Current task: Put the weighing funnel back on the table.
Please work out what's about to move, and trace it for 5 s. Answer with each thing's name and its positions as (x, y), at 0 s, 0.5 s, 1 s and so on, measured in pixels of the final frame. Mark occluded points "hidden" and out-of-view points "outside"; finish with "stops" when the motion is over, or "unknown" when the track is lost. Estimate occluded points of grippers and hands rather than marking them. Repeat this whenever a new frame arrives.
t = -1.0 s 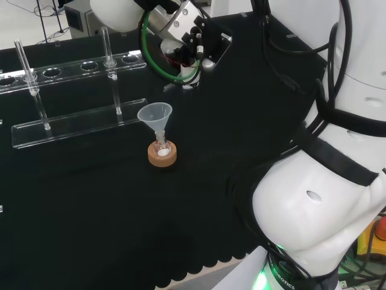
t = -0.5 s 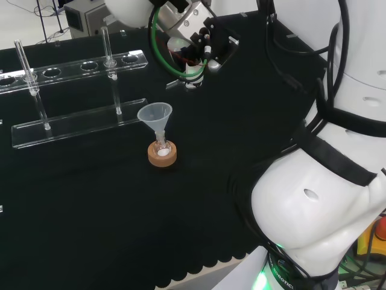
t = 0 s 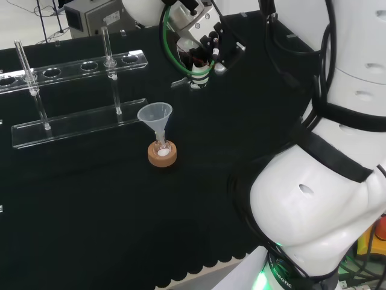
clear glass weighing funnel: (189, 81) (191, 84) (191, 89) (191, 98) (190, 105) (189, 109) (187, 114) (186, 117) stops
robot's hand: (199, 79) (199, 83) (198, 86) (199, 102) (197, 106) (195, 110) (193, 115) (191, 118) stops

